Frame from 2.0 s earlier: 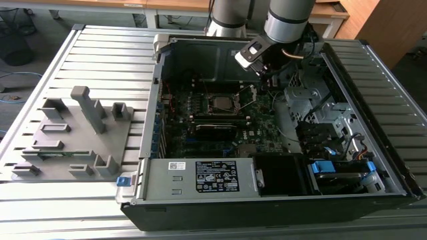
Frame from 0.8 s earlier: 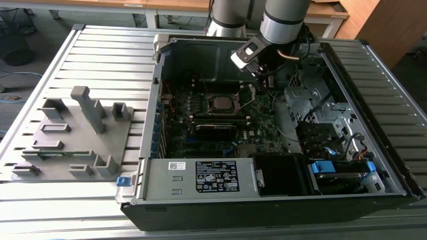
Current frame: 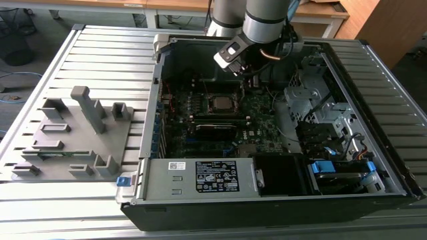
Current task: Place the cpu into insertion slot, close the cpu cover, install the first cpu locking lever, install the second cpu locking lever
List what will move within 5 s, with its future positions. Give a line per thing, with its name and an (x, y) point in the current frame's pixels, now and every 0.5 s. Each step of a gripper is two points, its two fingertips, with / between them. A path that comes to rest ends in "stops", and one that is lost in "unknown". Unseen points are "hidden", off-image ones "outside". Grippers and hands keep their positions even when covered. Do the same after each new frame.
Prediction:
metal CPU socket cover: (238, 95) (229, 98) (223, 101) stops
gripper: (247, 93)/(247, 93) (240, 93)/(240, 93) (240, 93)/(240, 93) (239, 94)/(239, 93) (238, 94)/(238, 93) (237, 94)/(237, 94) (237, 94)/(237, 94) stops

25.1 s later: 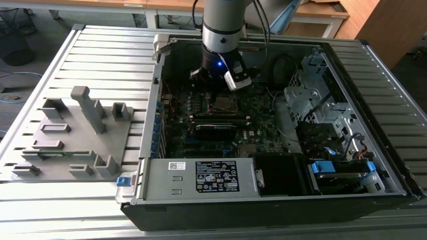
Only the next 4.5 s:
gripper: (216, 101)/(216, 101) (216, 98)/(216, 98) (216, 98)/(216, 98) (218, 98)/(218, 98) (222, 98)/(222, 98) (225, 98)/(225, 98) stops

